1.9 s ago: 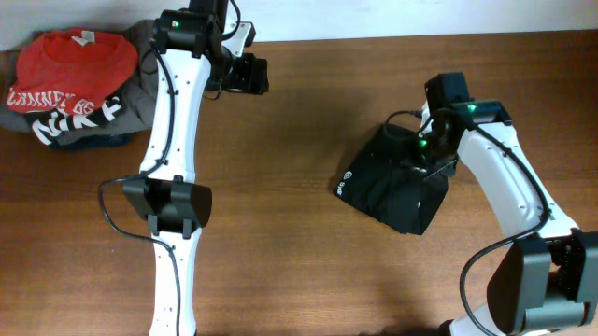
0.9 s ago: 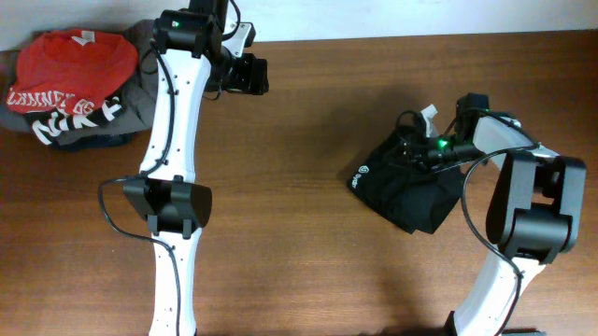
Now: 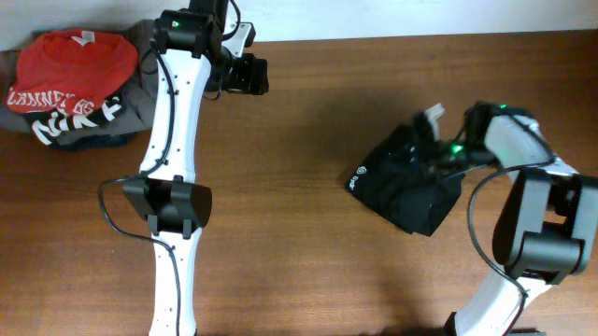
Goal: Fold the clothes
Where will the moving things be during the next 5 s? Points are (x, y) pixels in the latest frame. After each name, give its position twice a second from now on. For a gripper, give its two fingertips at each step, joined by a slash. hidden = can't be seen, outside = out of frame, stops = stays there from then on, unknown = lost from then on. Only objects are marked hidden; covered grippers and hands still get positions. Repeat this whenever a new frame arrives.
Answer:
folded black garment with white logo: (406, 180) (408, 182) (413, 185) (414, 185) (414, 185) (414, 185) (414, 185) (414, 185) (414, 185) (414, 185) (436, 197)
robot's left gripper: (230, 86)/(266, 87) (230, 86)/(266, 87) (230, 86)/(266, 87) (230, 85)/(266, 86) (230, 86)/(266, 87) (244, 80)/(277, 85) (300, 122)/(323, 127) (352, 146)/(372, 157) (366, 164)/(383, 172) (379, 167)/(397, 172) (399, 191)/(413, 196)
robot's right gripper: (381, 166)/(381, 167) (371, 195)/(372, 197) (389, 159)/(394, 164) (402, 155)/(412, 163) (395, 155)/(400, 162) (422, 122)/(453, 140) (428, 119)/(461, 139) stops

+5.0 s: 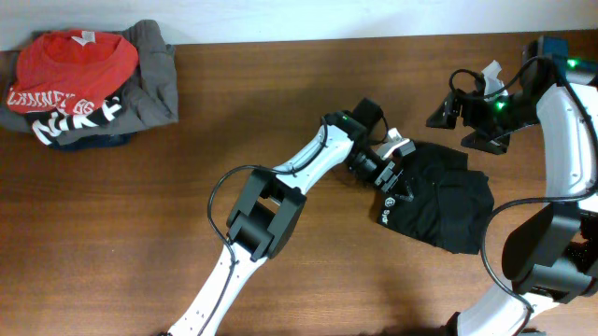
folded black garment with white logo: (436, 197) (427, 189) (348, 117) (341, 112) (334, 107) (319, 94) (299, 76) (278, 58) (193, 52) (109, 46) (74, 61)
robot's left gripper: (399, 191)/(413, 196) (396, 185)/(396, 185) (317, 125)/(318, 125) (283, 113)/(297, 103) (290, 108)/(309, 99) (319, 108)/(320, 108) (308, 94)/(310, 94) (254, 53)/(256, 52) (162, 7)/(165, 7) (77, 43)/(80, 42) (23, 75)/(54, 59)
robot's right gripper: (428, 124)/(461, 142) (427, 125)/(461, 143) (427, 126)/(460, 144) (427, 126)/(460, 145) (427, 126)/(460, 145) (427, 128)/(460, 147) (429, 134)/(464, 152) stops

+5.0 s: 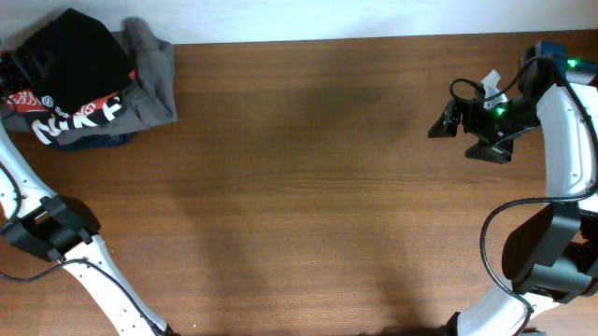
robot's left gripper: (23, 75)/(54, 59) (25, 70)/(59, 54) (29, 82)/(58, 57) (26, 77)/(46, 44) (28, 75)/(46, 43) outside/(21, 32) (2, 43)/(26, 16) (36, 27)/(36, 27) (70, 54)/(70, 54) (39, 24)/(39, 24) (36, 72)/(36, 72)

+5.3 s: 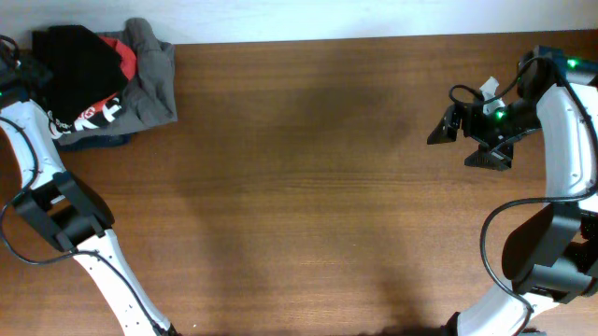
robot's left gripper: (28, 75)/(33, 69) outside (80, 28)/(106, 8) (82, 1)/outside (206, 4)/(258, 21) (239, 33)/(287, 48) (230, 25)/(280, 39) stops
robot's right gripper: (429, 141)/(464, 162) (434, 134)/(471, 153) (454, 167)/(502, 181) (478, 208)/(538, 221) (497, 259)/(568, 274) (507, 262)/(580, 281) (513, 261)/(588, 283) (512, 264)/(587, 285) (513, 264)/(588, 286) (514, 272)/(589, 294) (511, 250)/(583, 270)

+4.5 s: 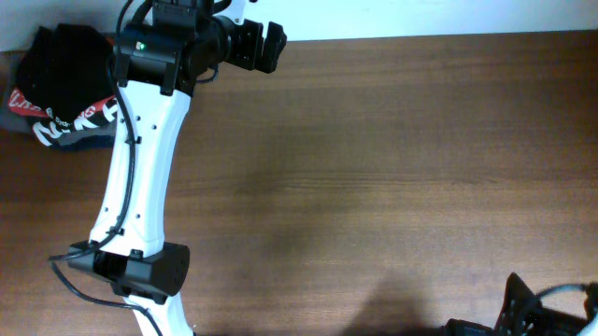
robot's right gripper: (514, 272)/(589, 294) (511, 250)/(583, 270) (476, 220)/(535, 232) (459, 206)/(514, 212) (452, 203)/(511, 202) (448, 199)/(507, 195) (436, 199)/(491, 193) (422, 200)/(476, 190) (420, 200)/(473, 190) (424, 197)/(480, 186) (416, 202)/(468, 191)

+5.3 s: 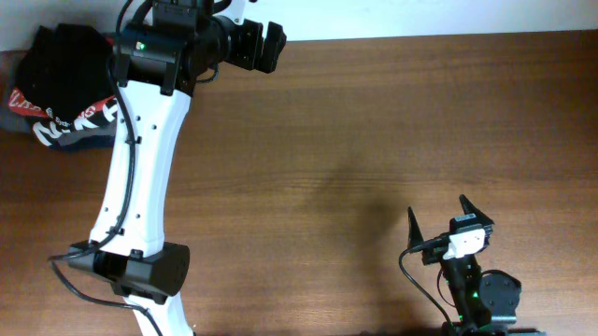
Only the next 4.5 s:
robot's left gripper: (229, 25)/(279, 39) (229, 25)/(279, 39) (229, 25)/(279, 39) (229, 25)/(279, 40) (198, 78)/(250, 91) (189, 127)/(237, 137) (181, 173)/(229, 179) (167, 186)/(219, 190) (151, 199)/(204, 199) (141, 210)/(194, 208)

